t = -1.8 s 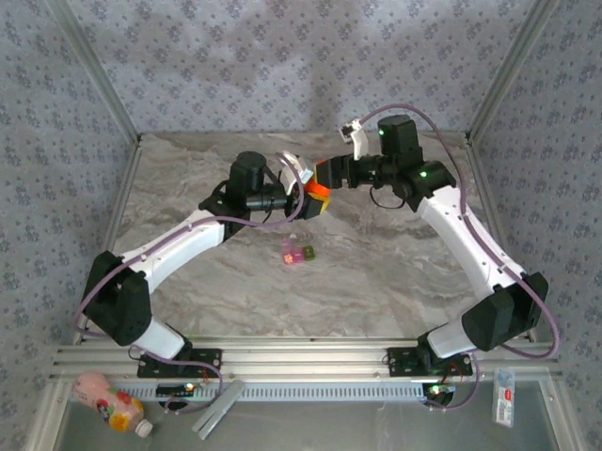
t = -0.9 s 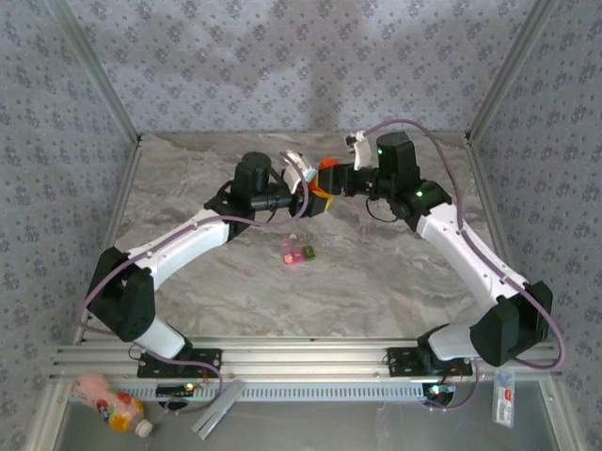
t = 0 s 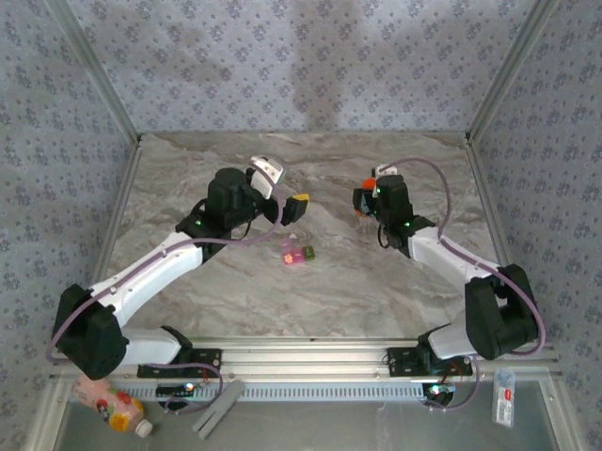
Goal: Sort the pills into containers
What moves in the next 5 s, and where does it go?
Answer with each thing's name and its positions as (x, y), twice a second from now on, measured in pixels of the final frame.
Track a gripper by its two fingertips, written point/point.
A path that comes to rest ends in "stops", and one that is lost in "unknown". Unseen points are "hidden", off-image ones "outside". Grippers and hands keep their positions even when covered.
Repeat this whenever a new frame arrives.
orange pill bottle: (366, 197) hidden hidden hidden (367, 218) hidden hidden hidden (367, 218) stops
robot's left gripper: (278, 174)/(306, 195) (250, 177)/(283, 188) (238, 181)/(273, 189) (235, 185)/(269, 192) (231, 188)/(264, 191) (251, 198)/(265, 200) (263, 215)/(263, 215) (275, 224)/(275, 224) (282, 230)/(282, 230) (285, 237)/(285, 237) (288, 246)/(288, 246)
robot's right gripper: (360, 191)/(376, 191) (362, 203)/(378, 203) (358, 209)/(376, 210) (358, 213)/(384, 214) (365, 177)/(391, 180) (314, 231)/(331, 230) (310, 251)/(322, 251) (307, 248)/(318, 247) stops

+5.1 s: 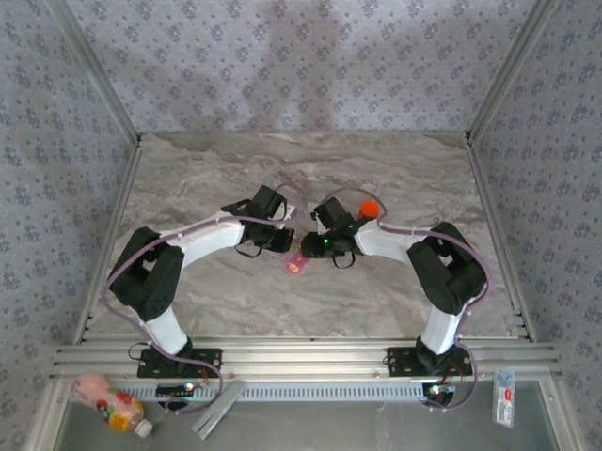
robot's left gripper: (288, 245)/(288, 245) (274, 238)/(274, 238) (275, 251)/(275, 251) (279, 251)/(279, 251) (289, 254)/(289, 254) (294, 260)/(294, 260) (294, 265)/(294, 265) (295, 267)/(295, 267) (295, 267)/(295, 267) (293, 265)/(293, 265) (275, 222)/(293, 226)

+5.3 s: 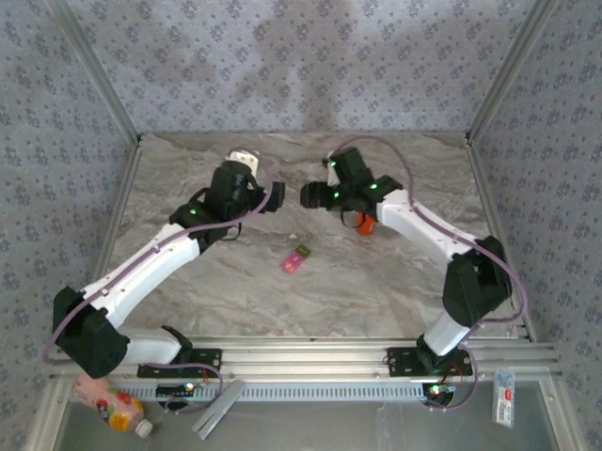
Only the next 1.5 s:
robot's left gripper: (241, 180)/(277, 185) (165, 159)/(205, 156) (166, 220)/(200, 218) (169, 220)/(201, 217)
robot's right gripper: (305, 198)/(326, 200) (398, 142)/(431, 155) (426, 194)/(458, 207) (416, 221)/(448, 229)

